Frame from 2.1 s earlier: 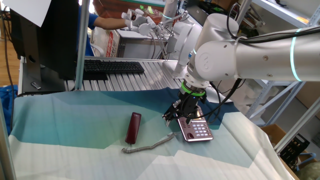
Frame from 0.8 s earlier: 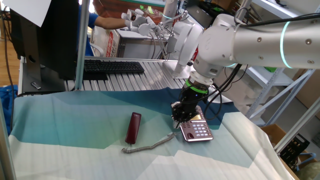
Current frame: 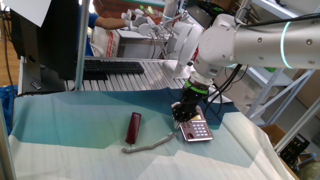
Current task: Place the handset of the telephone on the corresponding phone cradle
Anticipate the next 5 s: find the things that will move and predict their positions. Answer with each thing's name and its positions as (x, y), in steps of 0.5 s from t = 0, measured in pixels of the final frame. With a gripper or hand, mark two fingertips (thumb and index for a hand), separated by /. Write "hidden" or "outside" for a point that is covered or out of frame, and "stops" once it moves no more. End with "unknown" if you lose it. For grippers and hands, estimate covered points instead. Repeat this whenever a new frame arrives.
black robot gripper: (175, 128)/(178, 129) (175, 128)/(177, 128) (175, 128)/(177, 128) (175, 128)/(177, 128) (175, 128)/(177, 128) (174, 127)/(176, 128) (173, 127)/(175, 127) (162, 119)/(164, 120) (151, 112)/(153, 112) (147, 111)/(150, 112) (147, 114)/(149, 115)
human hand: (134, 18)/(135, 16) (134, 18)/(135, 16) (134, 18)/(135, 16) (134, 18)/(135, 16) (134, 18)/(135, 16) (132, 17)/(134, 15) (130, 17)/(133, 14) (124, 14)/(127, 12) (118, 12)/(121, 9) (116, 13)/(119, 10) (115, 15)/(118, 12)

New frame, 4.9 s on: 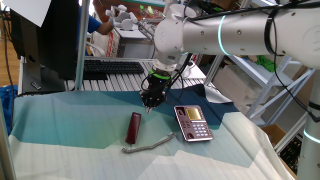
black robot gripper: (146, 113)/(149, 114) (147, 118)/(149, 118) (148, 123)/(150, 123) (148, 123)/(150, 124) (147, 123)/(150, 124) (147, 123)/(149, 123) (147, 123)/(149, 124) (147, 124)/(149, 124) (144, 122)/(146, 123) (141, 121)/(143, 122) (135, 119)/(137, 120)
human hand: (115, 15)/(118, 12) (115, 19)/(118, 16) (117, 22)/(120, 19) (117, 22)/(120, 20) (116, 22)/(120, 19) (116, 17)/(119, 14) (124, 9)/(127, 6) (134, 11)/(137, 8) (131, 11)/(134, 8) (129, 10)/(132, 8) (125, 10)/(128, 8)

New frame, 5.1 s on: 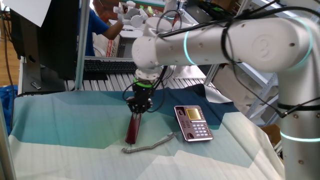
black robot gripper: (134, 119)/(136, 120) (133, 119)/(135, 120) (132, 119)/(135, 120) (130, 119)/(137, 119) (127, 118)/(142, 119) (127, 118)/(142, 119) (128, 119)/(142, 121) (127, 120)/(141, 122) (127, 120)/(141, 122) (128, 120)/(141, 122) (130, 119)/(141, 120)

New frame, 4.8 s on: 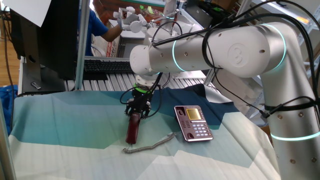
dark red telephone handset: (134, 128) (135, 126) (140, 123) (148, 120) (158, 117) (161, 114) (160, 113) (158, 114) (158, 115) (158, 115) (159, 112)
black robot gripper: (129, 120)/(141, 122) (131, 117)/(142, 118) (134, 115)/(146, 116) (141, 113)/(153, 113) (149, 111)/(162, 110) (153, 107)/(166, 107) (153, 107)/(165, 107) (152, 107)/(164, 109) (152, 108)/(164, 110) (152, 108)/(164, 110) (153, 105)/(165, 107)
human hand: (124, 16)/(127, 13) (126, 12)/(129, 10) (129, 9)/(131, 6) (134, 6)/(137, 4) (139, 7)/(142, 4) (142, 6)/(145, 4) (142, 7)/(145, 4) (138, 8)/(141, 6) (124, 9)/(127, 6) (116, 9)/(119, 6) (117, 8)/(120, 6)

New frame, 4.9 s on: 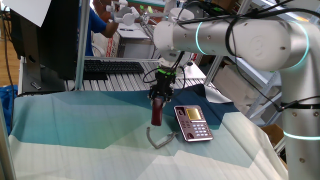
dark red telephone handset: (157, 111) (165, 114) (173, 113) (181, 114) (186, 116) (187, 119) (187, 122) stops
black robot gripper: (151, 105)/(163, 107) (159, 106)/(171, 107) (165, 105)/(177, 106) (173, 107)/(184, 106) (178, 109)/(188, 108) (178, 112)/(189, 111) (179, 114)/(190, 113) stops
human hand: (116, 9)/(119, 6) (121, 6)/(124, 4) (127, 8)/(130, 6) (134, 11)/(137, 8) (137, 13)/(140, 10) (138, 16)/(141, 13) (138, 17)/(141, 14) stops

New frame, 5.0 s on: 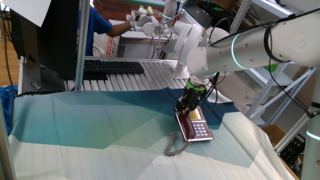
human hand: (137, 19)/(140, 16) (135, 17)/(138, 15) (128, 11)/(130, 8) (123, 11)/(126, 8) (123, 10)/(125, 8) (123, 10)/(126, 8) stops

